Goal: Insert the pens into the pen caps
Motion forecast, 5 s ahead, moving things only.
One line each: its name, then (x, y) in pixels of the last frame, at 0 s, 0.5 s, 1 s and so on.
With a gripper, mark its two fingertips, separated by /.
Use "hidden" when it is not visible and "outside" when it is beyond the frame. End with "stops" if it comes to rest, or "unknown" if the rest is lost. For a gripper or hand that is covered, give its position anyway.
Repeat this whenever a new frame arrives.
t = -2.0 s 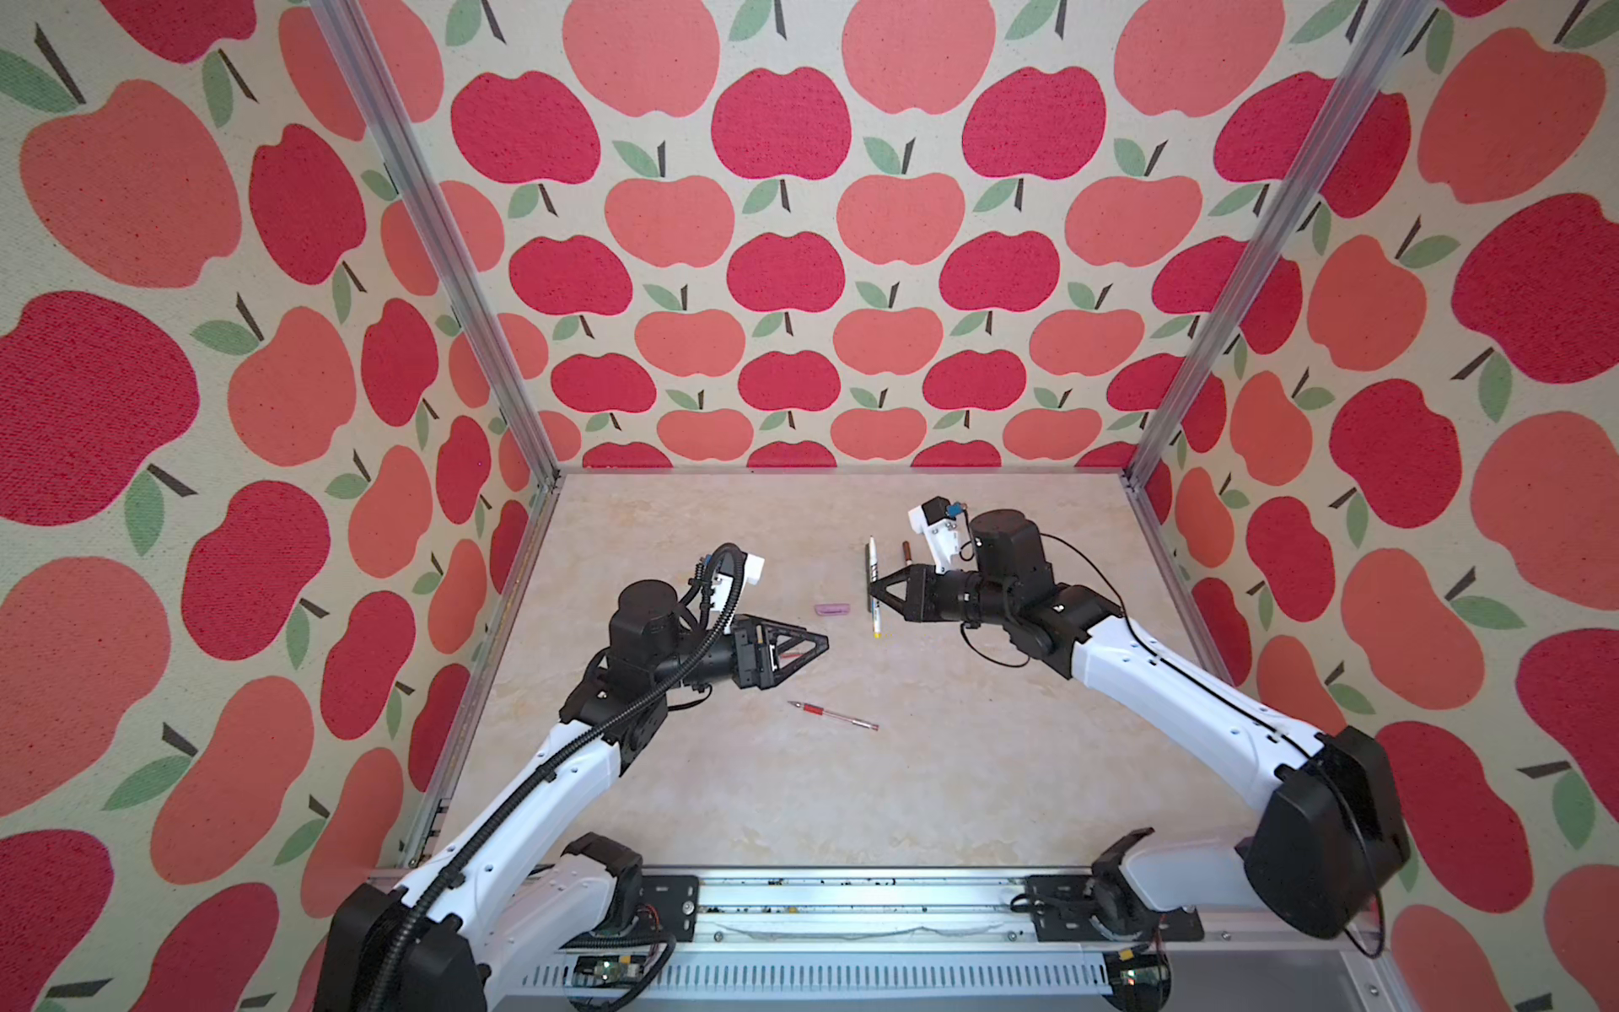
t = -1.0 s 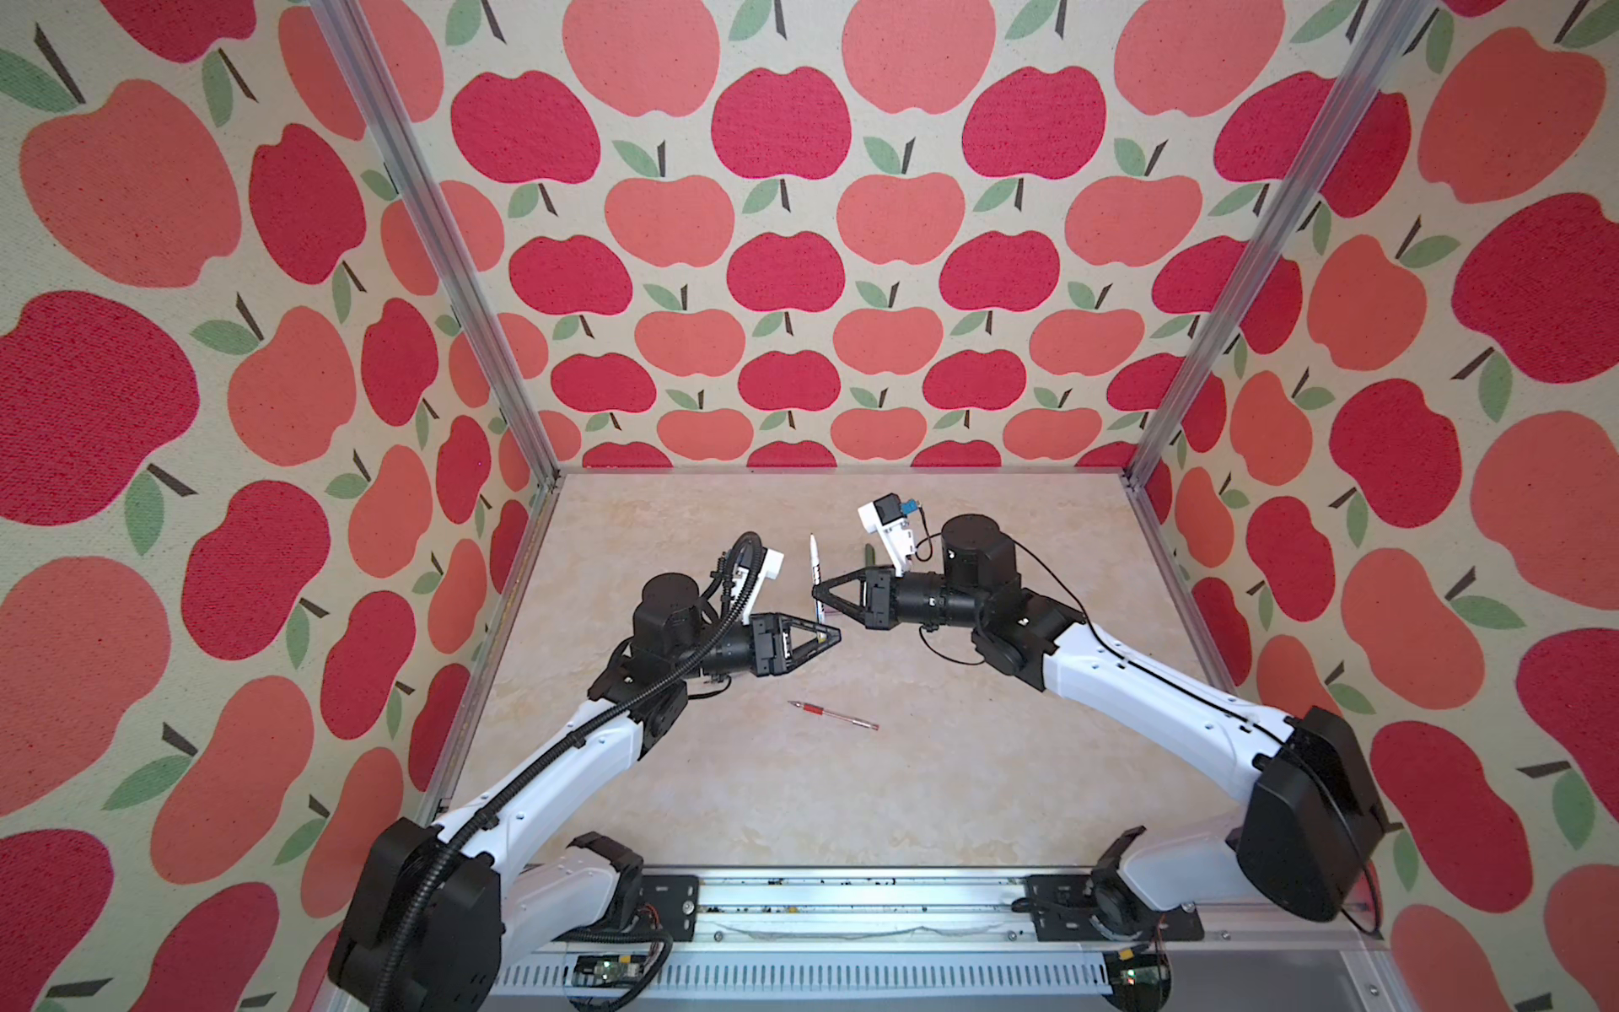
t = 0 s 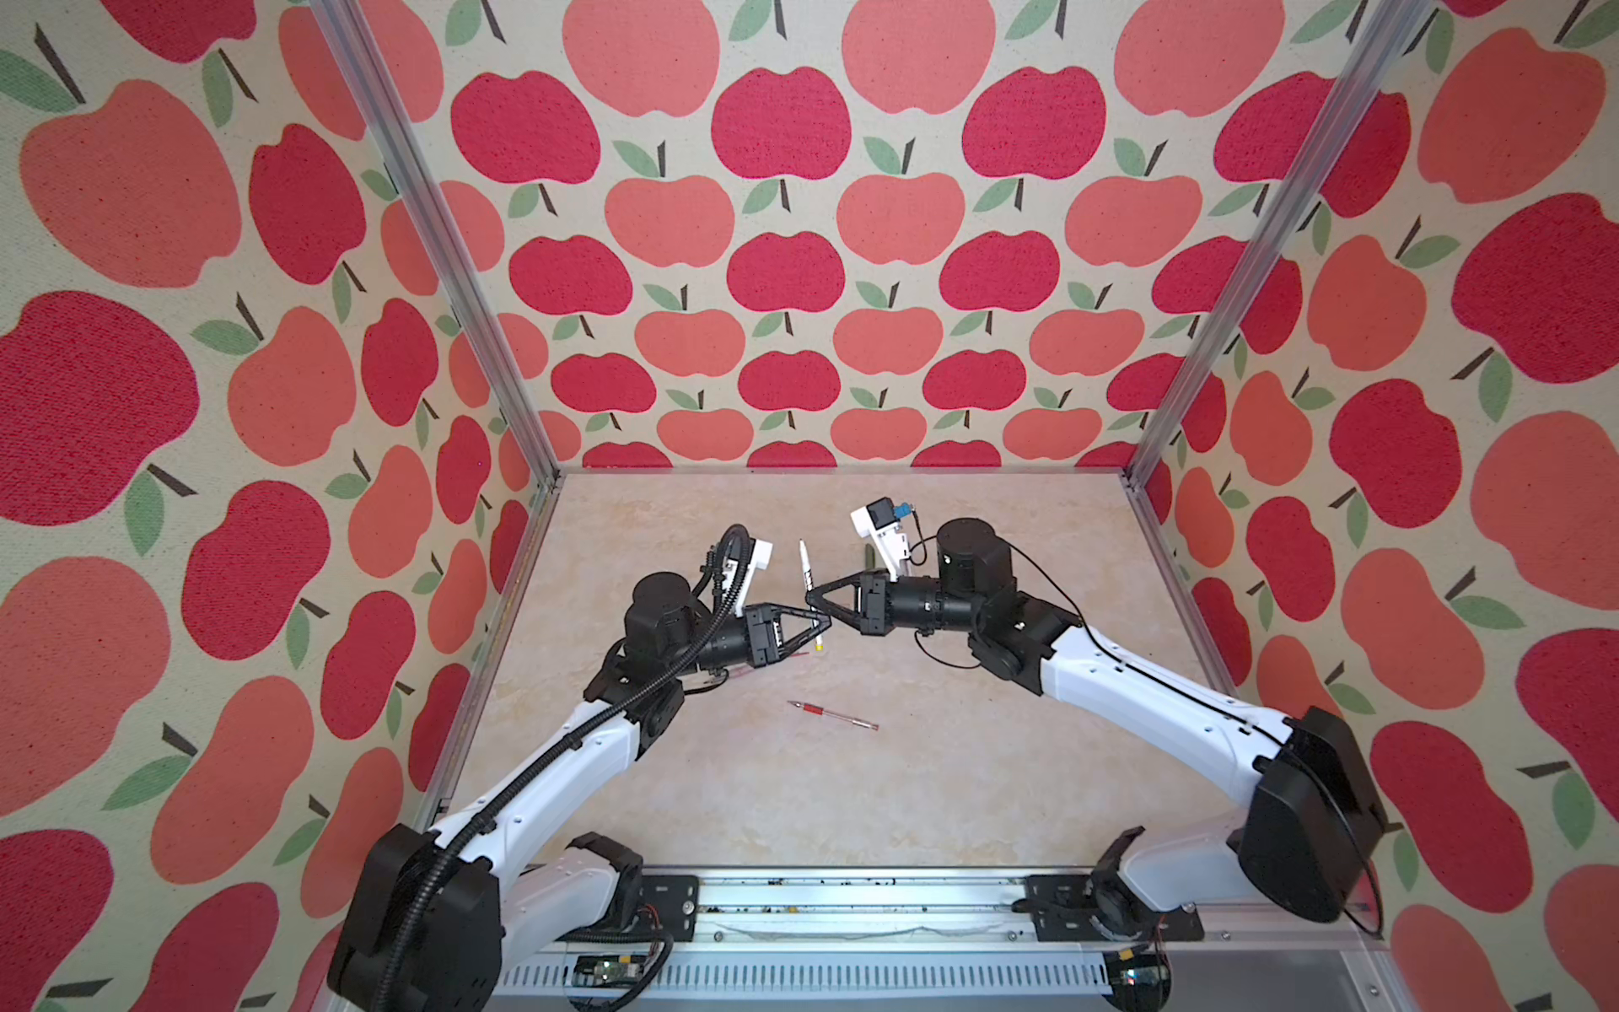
white pen with yellow end: (812, 600) (763, 614) (713, 629) (684, 639) stops
left gripper: (830, 617)/(830, 627) (782, 634)/(783, 644) (735, 651)/(737, 661) (709, 661)/(711, 670) stops
right gripper: (804, 592)/(804, 600) (782, 604)/(789, 613) (760, 615)/(773, 627) (732, 632)/(751, 644) (710, 651)/(732, 660) (722, 635)/(751, 645) (724, 626)/(754, 636) (718, 620)/(750, 629) (706, 632)/(738, 638) (711, 631)/(746, 639) (726, 625)/(756, 632)

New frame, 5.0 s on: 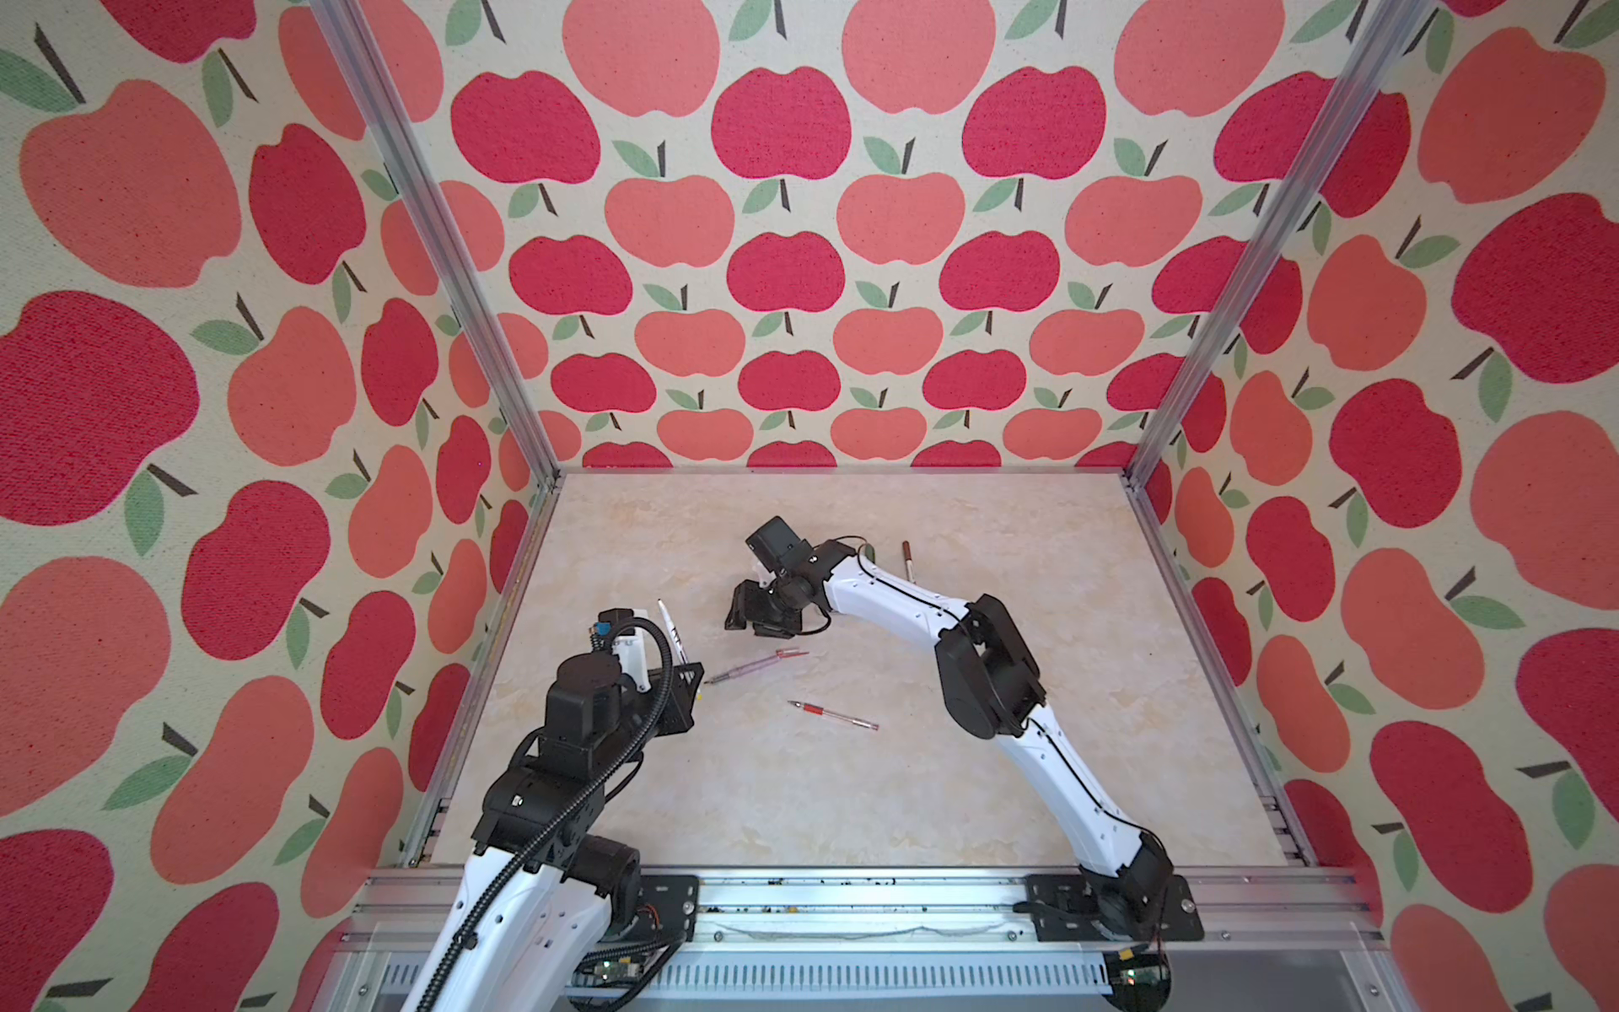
white pen with yellow end: (675, 643) (675, 643) (675, 643) (673, 643) (670, 643) (675, 642) (684, 640) (696, 638) (729, 642) (791, 653) (827, 651)
yellow pen cap: (751, 627) (759, 622) (769, 610) (776, 608) (786, 608) (792, 615) (796, 623) (801, 631) (822, 622) (860, 587) (860, 577)
left gripper: (701, 663)/(706, 670) (701, 660)/(706, 670) (701, 660)/(706, 670) (699, 660)/(704, 670) (697, 660)/(701, 670) (702, 659)/(705, 670) (707, 658)/(712, 668) (720, 656)/(723, 666) (750, 661)/(752, 671) (803, 681)/(805, 689) (837, 680)/(837, 687)
right gripper: (726, 625)/(756, 632) (734, 617)/(764, 625) (746, 602)/(772, 607) (764, 602)/(783, 607) (774, 603)/(790, 607) (778, 610)/(794, 611) (781, 618)/(796, 618) (786, 624)/(801, 624) (809, 617)/(824, 617) (855, 574)/(862, 586) (853, 558)/(860, 573)

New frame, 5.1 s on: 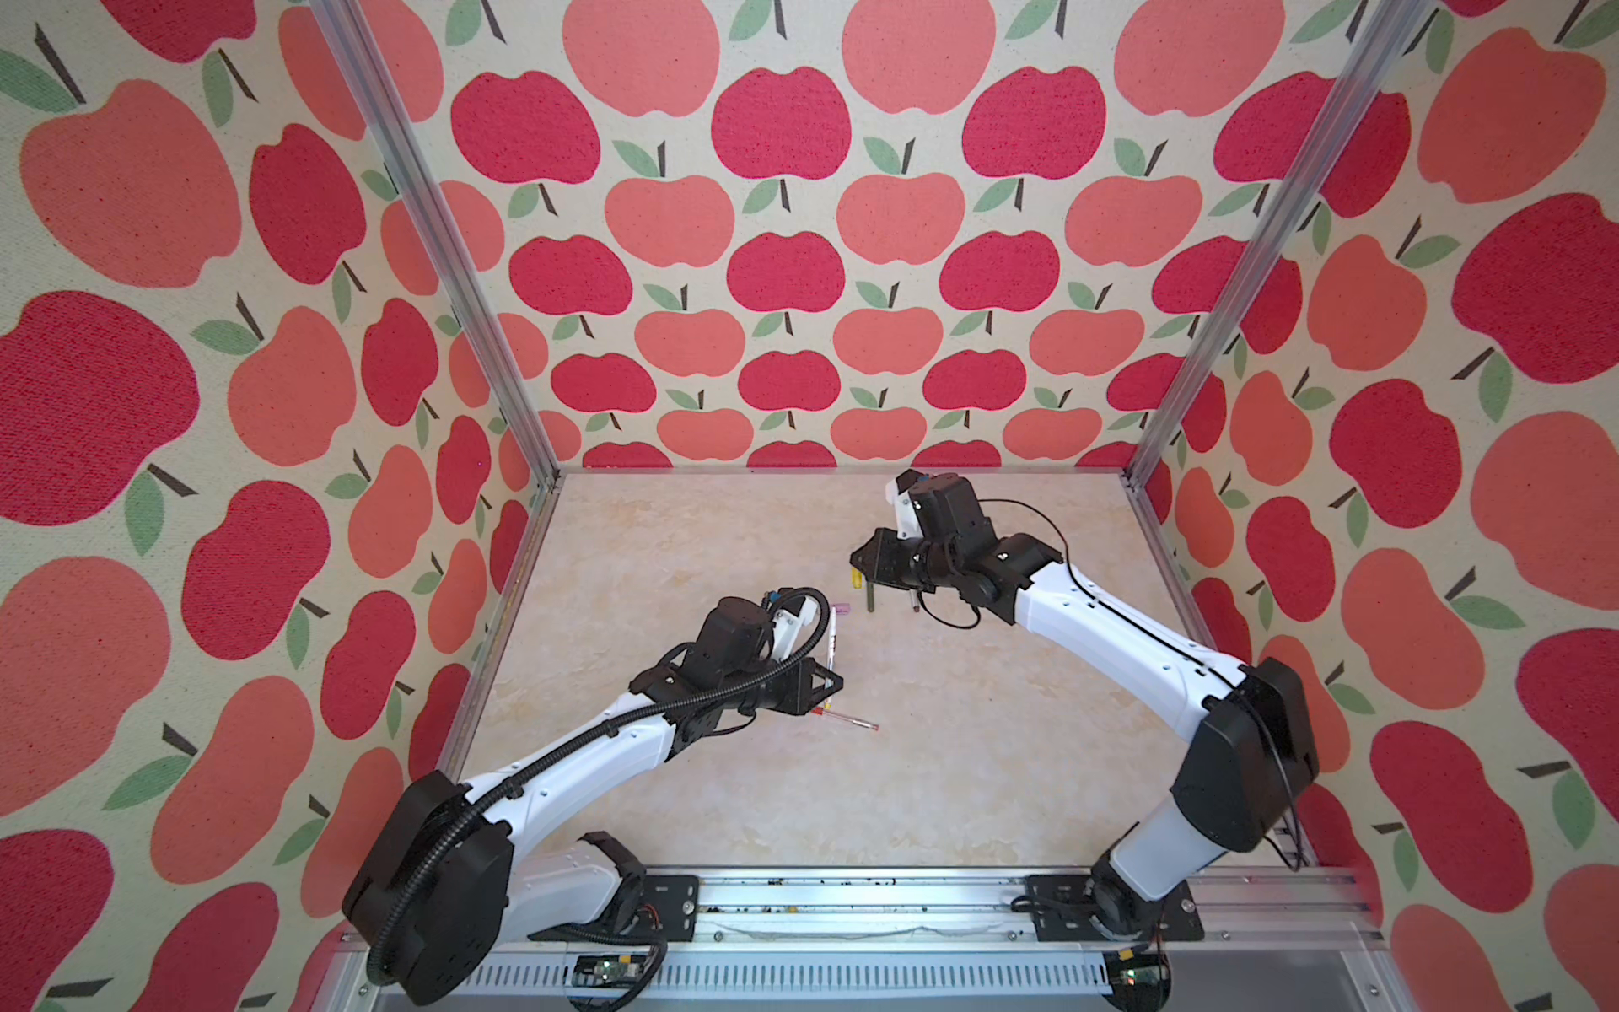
yellow pen cap: (858, 577) (842, 579) (840, 581) (837, 583) (835, 584) (832, 584) (827, 587) (827, 597) (817, 600) (825, 595) (839, 611)
right gripper: (850, 557)/(858, 572) (835, 559)/(842, 574) (832, 561)/(840, 575) (830, 562)/(837, 576) (827, 564)/(835, 577) (825, 564)/(832, 577) (822, 567)/(830, 579) (822, 577)/(827, 589) (812, 582)/(817, 595) (822, 572)/(827, 582) (831, 587)/(836, 599)

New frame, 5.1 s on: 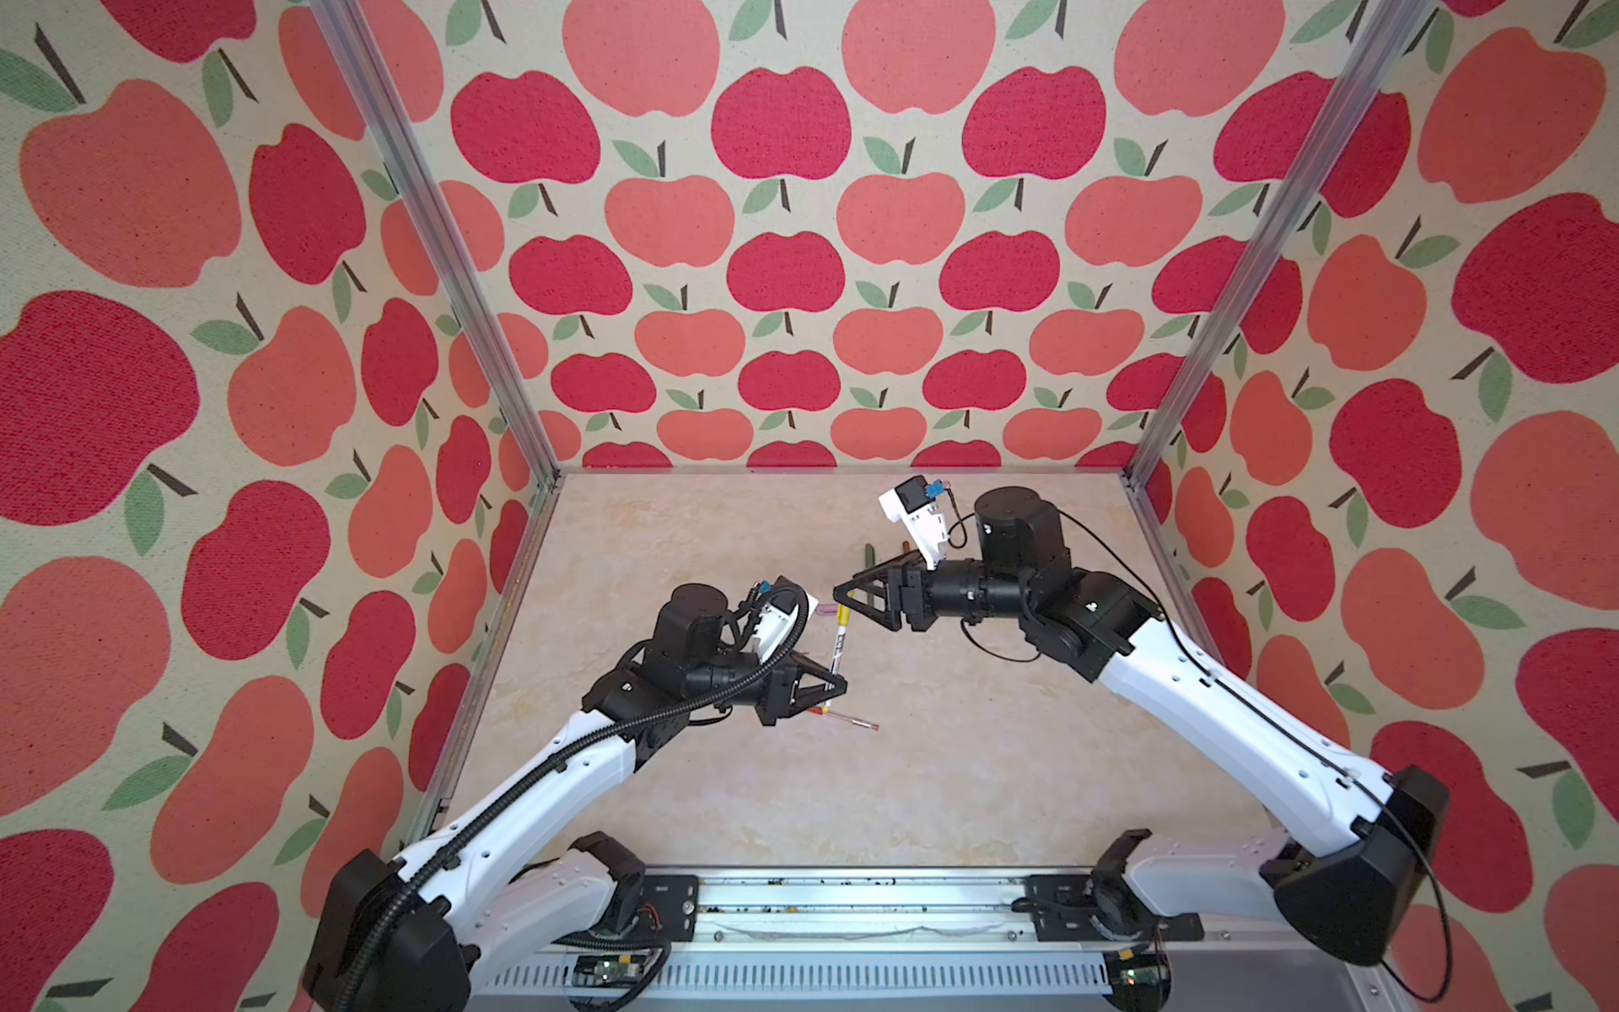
white pen with yellow end: (835, 658) (840, 655) (842, 653) (842, 637) (842, 621) (841, 604) (840, 594) (840, 592) (838, 592) (837, 588) (829, 566)
yellow pen cap: (842, 615) (848, 612) (847, 612) (847, 595) (847, 577) (849, 560) (850, 551) (849, 549) (845, 549) (845, 545) (833, 520)
left gripper: (845, 681)/(845, 691) (850, 678)/(850, 688) (850, 673)/(850, 683) (853, 658)/(851, 666) (855, 640)/(853, 648) (855, 622)/(853, 630) (854, 611)/(853, 619) (853, 607)/(852, 617) (850, 607)/(848, 617) (850, 603)/(847, 613) (843, 581)/(841, 592)
right gripper: (832, 589)/(837, 602) (839, 586)/(844, 598) (835, 589)/(842, 600) (833, 574)/(841, 584) (832, 556)/(840, 567) (835, 536)/(842, 550) (837, 525)/(845, 541) (837, 521)/(844, 539) (833, 521)/(840, 539) (831, 518)/(838, 535) (825, 551)/(829, 563)

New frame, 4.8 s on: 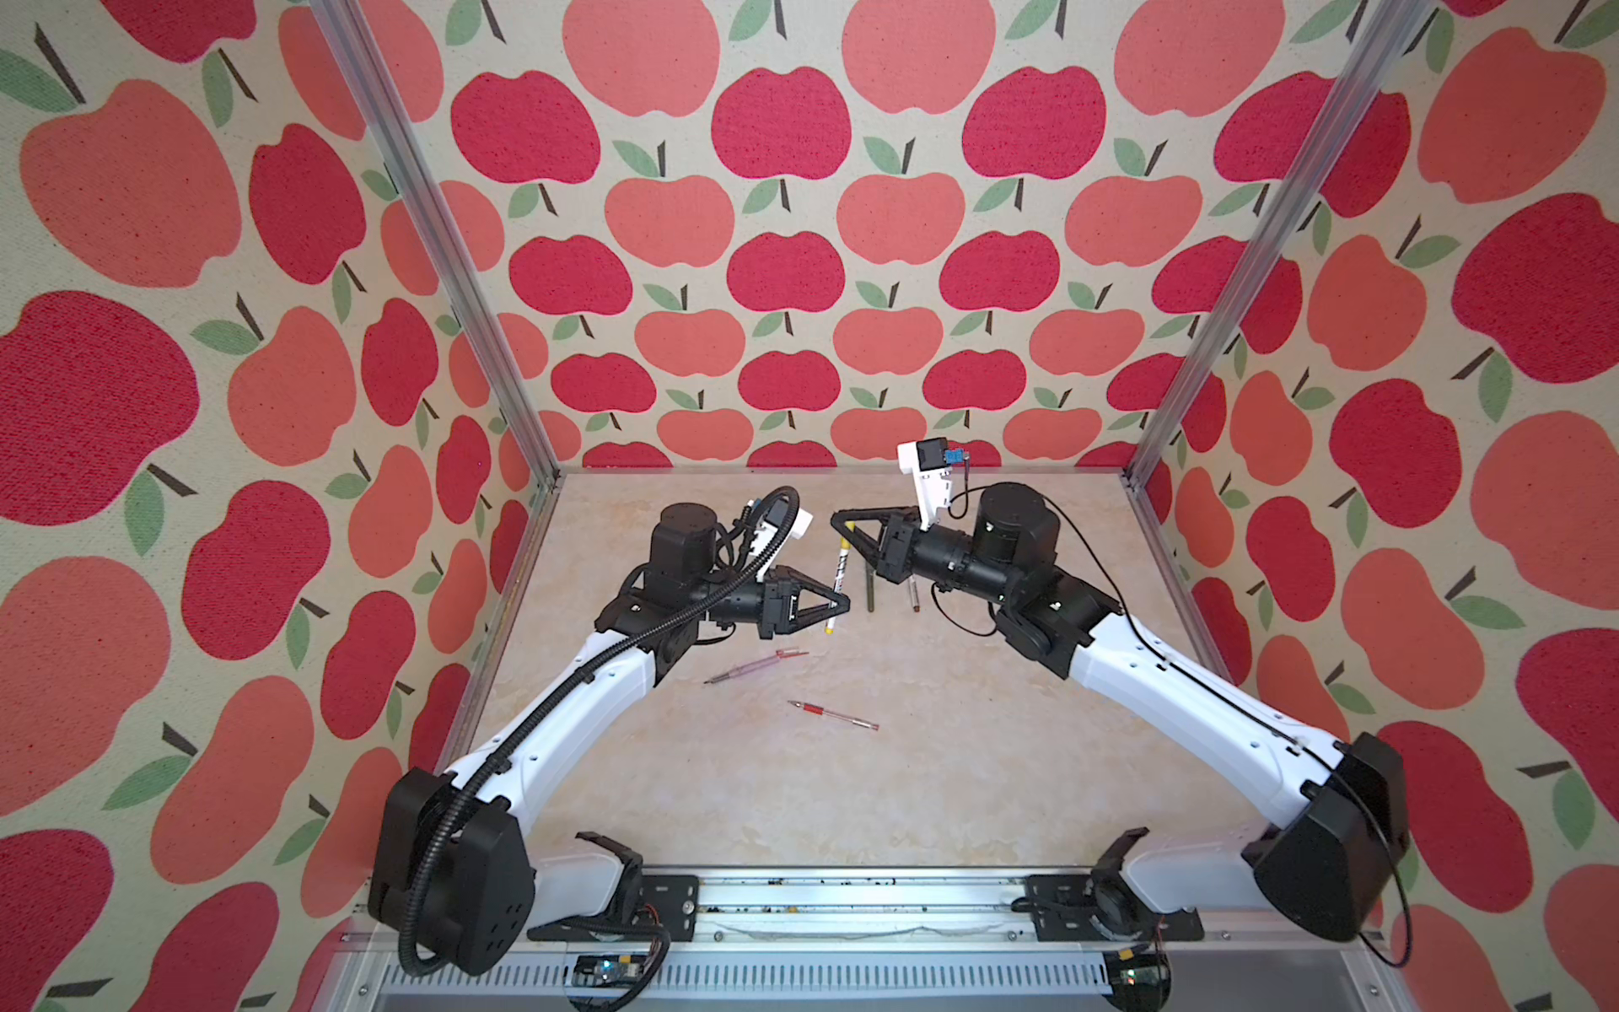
white pen with yellow end: (837, 584) (817, 539) (822, 544) (833, 557) (839, 562) (845, 558) (883, 543) (940, 559) (939, 576) (952, 587) (956, 582)
yellow pen cap: (845, 541) (815, 488) (820, 493) (832, 510) (839, 516) (843, 513) (887, 500) (943, 518) (938, 540) hidden hidden
left gripper: (850, 600)/(847, 610) (832, 554)/(832, 564) (837, 559)/(837, 569) (846, 574)/(846, 584) (854, 579)/(854, 589) (857, 579)/(857, 591) (837, 581)/(850, 600) (807, 586)/(835, 604) (790, 587)/(830, 605) stops
right gripper: (830, 516)/(837, 531) (817, 602)/(817, 610) (837, 597)/(840, 605) (834, 572)/(838, 583) (830, 560)/(835, 571) (833, 554)/(838, 564) (875, 540)/(880, 550) (932, 555)/(937, 567) (931, 571)/(943, 582) (943, 582)/(957, 588) (946, 577)/(962, 582)

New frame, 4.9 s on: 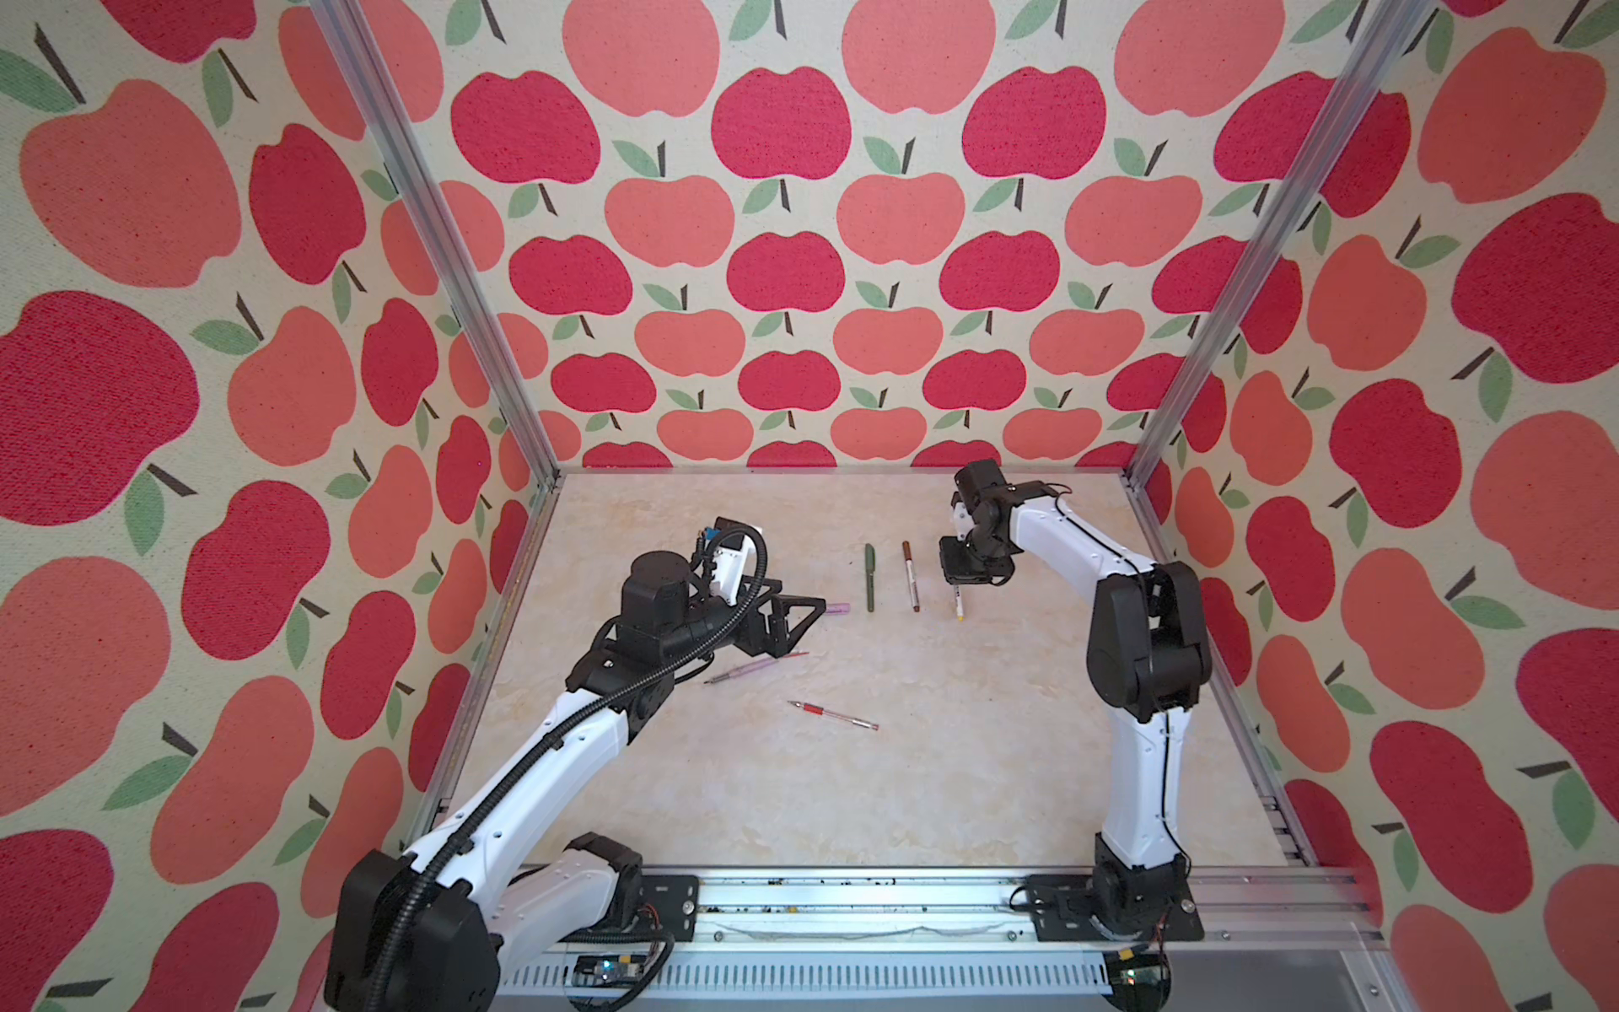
left gripper: (782, 584)/(827, 602) (782, 586)/(827, 602) (782, 587)/(827, 602) (782, 587)/(827, 602) (782, 587)/(827, 602) (782, 587)/(827, 602) (782, 587)/(827, 602) (757, 575)/(805, 590) (721, 592)/(771, 603) (686, 632)/(724, 626) (665, 662)/(696, 644)
right gripper: (946, 577)/(961, 582) (948, 577)/(963, 580) (949, 575)/(964, 577) (949, 572)/(964, 575) (945, 572)/(962, 574) (944, 570)/(961, 572) (944, 569)/(961, 572) (942, 533)/(955, 545) (892, 568)/(911, 587) (809, 627)/(831, 643) (748, 658)/(771, 673)

